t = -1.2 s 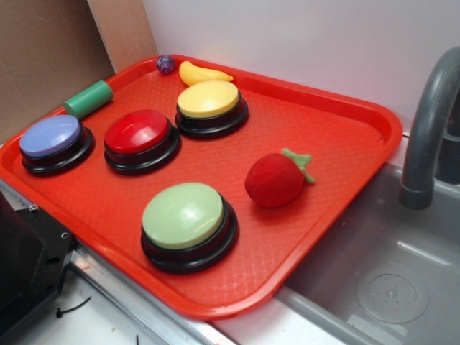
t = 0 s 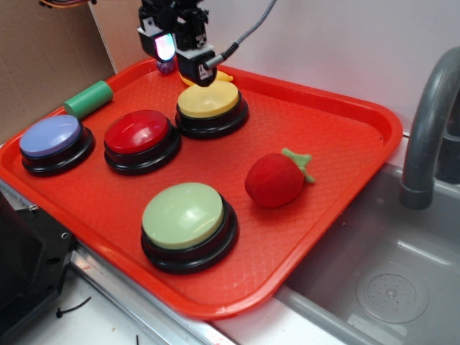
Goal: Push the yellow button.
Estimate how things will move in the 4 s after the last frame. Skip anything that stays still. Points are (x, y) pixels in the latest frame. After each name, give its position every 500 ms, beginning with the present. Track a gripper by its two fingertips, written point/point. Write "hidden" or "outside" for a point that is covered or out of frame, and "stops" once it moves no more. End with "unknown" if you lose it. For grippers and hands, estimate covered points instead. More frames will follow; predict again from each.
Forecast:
robot's right gripper: (171, 61)/(204, 78) (187, 83)/(214, 101) (187, 84)/(215, 104) (179, 63)/(209, 82) (184, 66)/(213, 84) (194, 84)/(222, 103) (183, 74)/(211, 94) (178, 60)/(207, 80) (172, 48)/(202, 68)

